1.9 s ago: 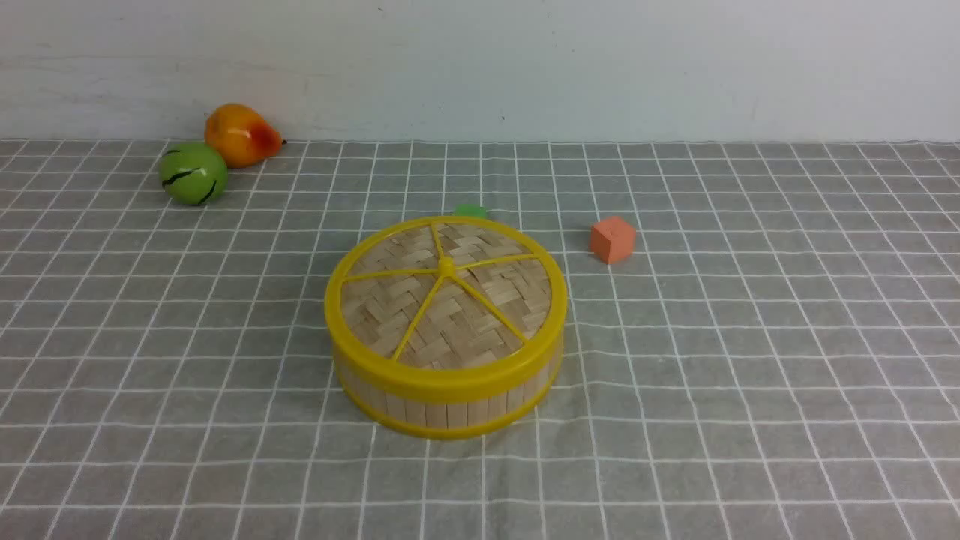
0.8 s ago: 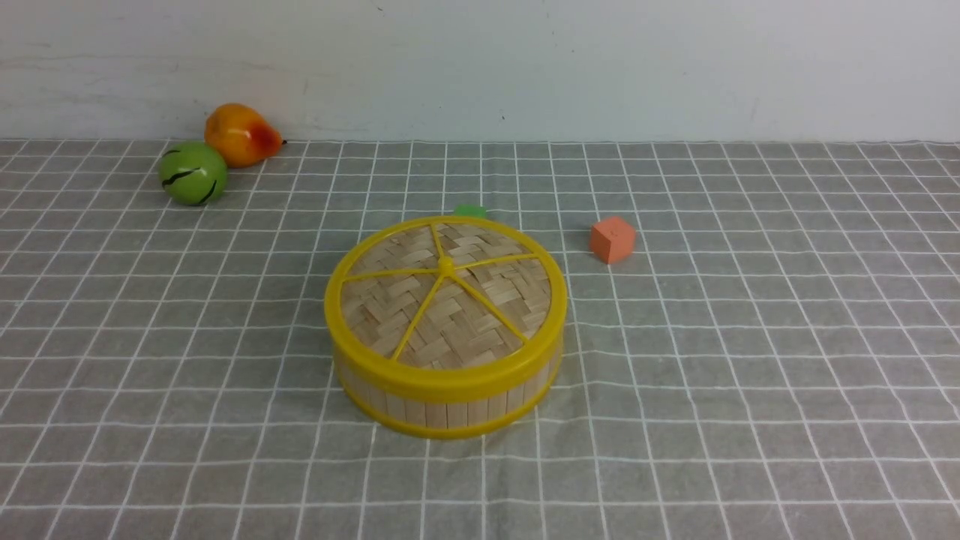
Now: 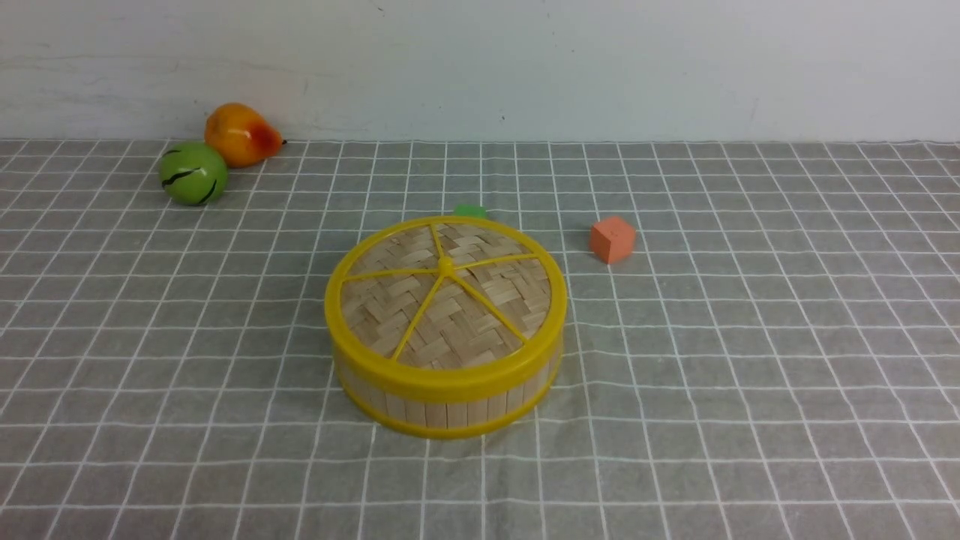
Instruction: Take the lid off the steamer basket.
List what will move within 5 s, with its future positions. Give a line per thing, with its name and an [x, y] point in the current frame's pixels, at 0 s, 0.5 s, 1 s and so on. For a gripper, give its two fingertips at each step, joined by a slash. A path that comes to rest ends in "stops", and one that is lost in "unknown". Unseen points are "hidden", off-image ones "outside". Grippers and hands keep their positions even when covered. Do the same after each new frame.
yellow-rimmed woven steamer lid: [446, 303] [446, 303] [446, 303] [446, 303] [446, 303] [446, 303] [446, 303] [446, 303] [347, 202] [247, 102] [232, 214]
robot's left gripper: outside outside outside [277, 107]/[277, 107] [424, 137]/[424, 137] [427, 229]/[478, 246] [441, 265]/[471, 275] [441, 260]/[454, 264] [445, 153]/[460, 158] [235, 46]/[252, 48] [185, 296]/[201, 297]

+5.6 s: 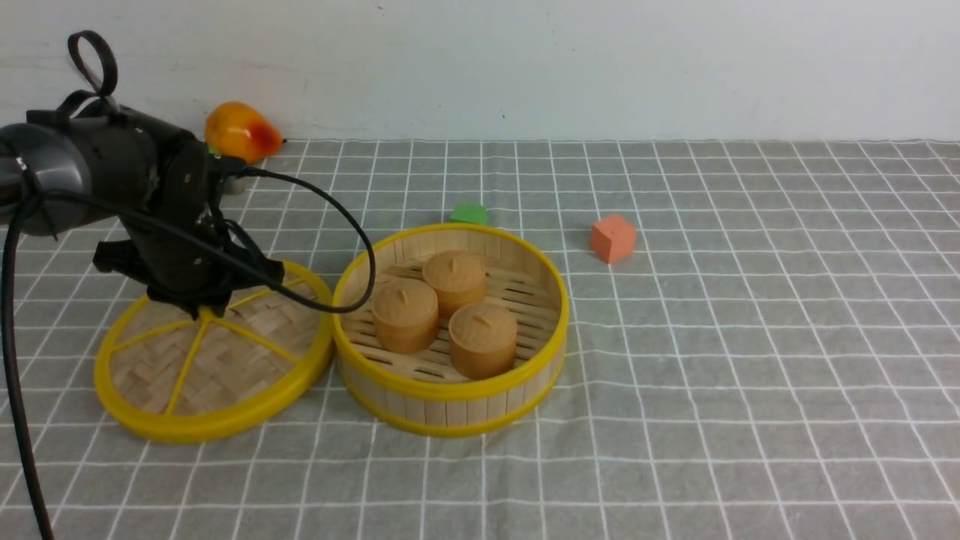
yellow-rimmed woven steamer lid: [214, 348] [195, 351] stops
robot's left gripper: [202, 304]/[221, 307] [177, 298]/[198, 300] [180, 182]/[180, 182] [28, 132]/[28, 132] outside outside [3, 494]/[3, 494] outside outside stops

